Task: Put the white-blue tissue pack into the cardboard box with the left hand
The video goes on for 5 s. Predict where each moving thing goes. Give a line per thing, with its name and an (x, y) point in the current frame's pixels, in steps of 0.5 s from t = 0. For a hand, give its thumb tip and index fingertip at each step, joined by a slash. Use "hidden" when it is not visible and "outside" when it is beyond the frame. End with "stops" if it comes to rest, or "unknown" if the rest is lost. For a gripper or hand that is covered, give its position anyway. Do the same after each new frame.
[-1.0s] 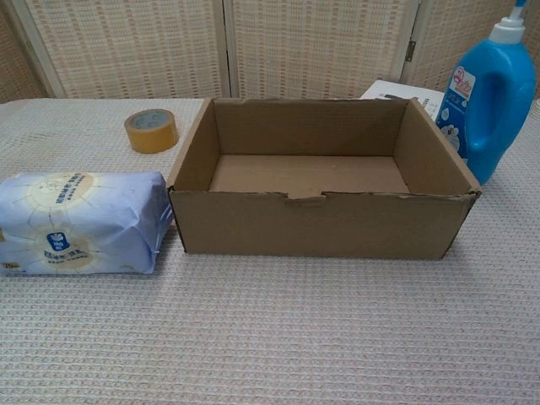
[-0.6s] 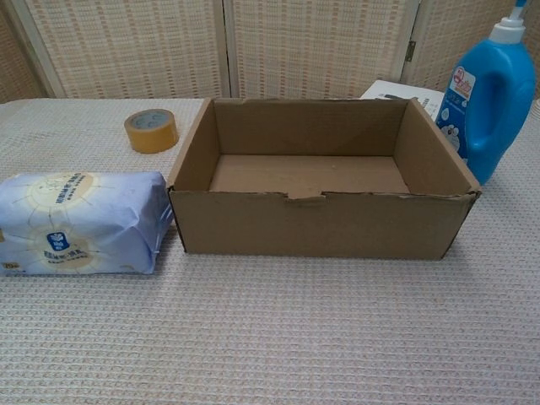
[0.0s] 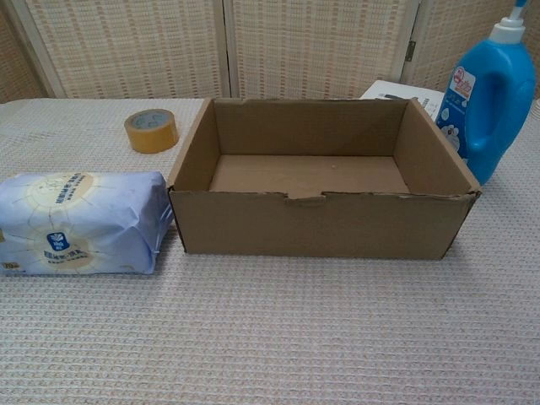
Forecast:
white-blue tissue pack: (78, 223) (78, 223) (78, 223) (78, 223) (78, 223) (78, 223) (73, 224) (46, 167) (87, 85) (161, 46) (255, 53)
left robot hand: outside (3, 193)/(30, 96) (20, 239)/(89, 147) (47, 242)/(109, 157) (48, 242)/(105, 161) (49, 241)/(100, 164) (44, 240)/(81, 181) (13, 181)/(51, 122) (67, 99)/(92, 35) (145, 59)/(165, 0) (235, 67)/(254, 0)

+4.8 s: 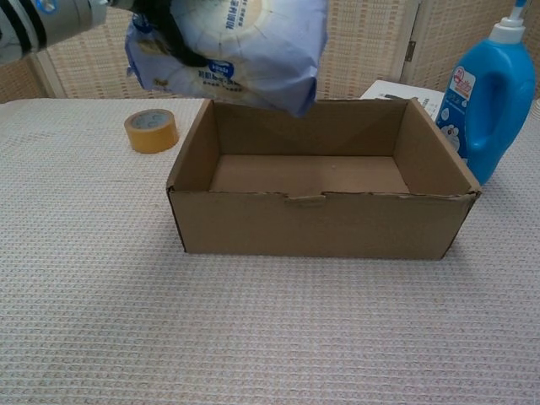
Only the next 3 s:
white-blue tissue pack: (228, 49) (296, 58) (293, 66) (290, 106) (283, 159) (275, 160) (275, 160)
left robot hand: (208, 62)/(229, 0) (276, 74)/(291, 0) (274, 84)/(285, 13) (279, 88)/(292, 12) (268, 71)/(283, 0) (155, 23)/(160, 0) (19, 46)/(17, 0)

